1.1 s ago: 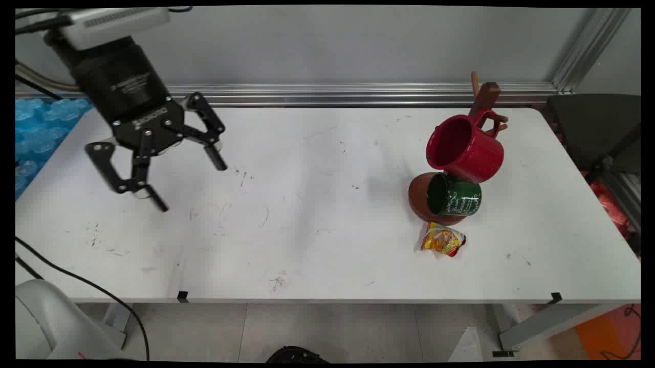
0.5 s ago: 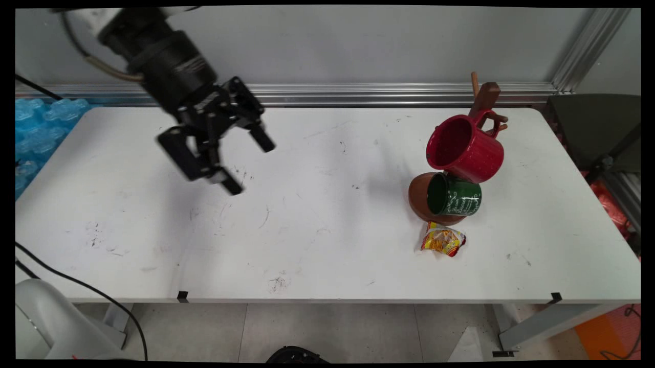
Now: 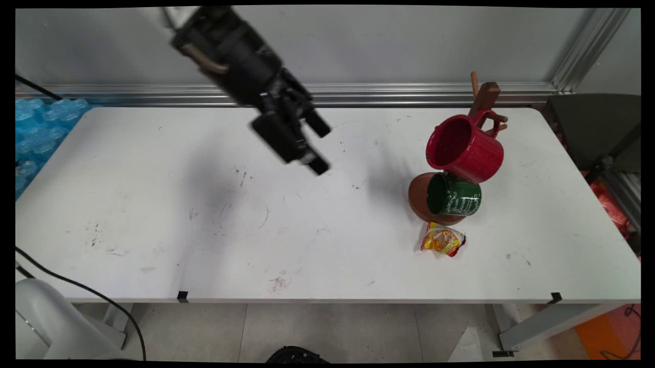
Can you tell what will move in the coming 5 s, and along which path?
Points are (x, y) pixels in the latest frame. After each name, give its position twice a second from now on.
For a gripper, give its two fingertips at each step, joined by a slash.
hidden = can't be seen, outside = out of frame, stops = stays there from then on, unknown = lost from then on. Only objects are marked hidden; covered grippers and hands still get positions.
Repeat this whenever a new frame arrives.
red mug: (466, 147) (466, 147) (466, 147) (466, 147) (466, 147) (466, 147) (468, 147) (479, 148) (487, 150) (465, 153) (414, 151)
black robot gripper: (324, 172)/(326, 134) (387, 160)/(383, 137) (445, 151)/(435, 140) (467, 159)/(453, 146) (489, 167)/(471, 152) (493, 166)/(479, 156) (491, 164)/(485, 160) (504, 164)/(497, 160) (514, 167)/(507, 163) (489, 171)/(483, 165) (430, 168)/(427, 161)

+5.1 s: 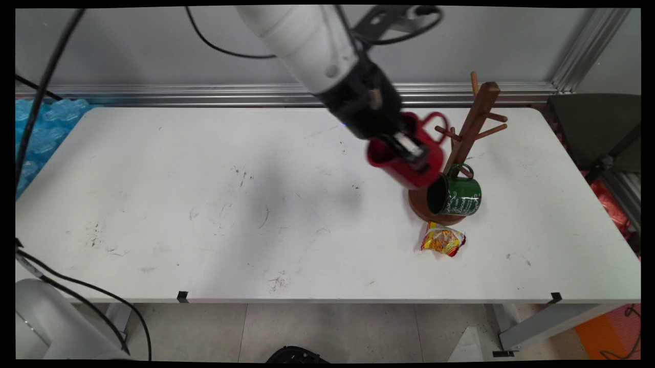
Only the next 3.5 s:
red mug: (407, 150) (331, 131) (283, 118) (255, 120) (242, 132) (242, 143) (248, 149) (252, 151)
black robot gripper: (423, 168)/(420, 160) (341, 150)/(339, 143) (288, 139)/(288, 132) (257, 141)/(257, 134) (243, 151)/(244, 144) (241, 162)/(242, 155) (246, 168)/(247, 160) (249, 170)/(250, 162)

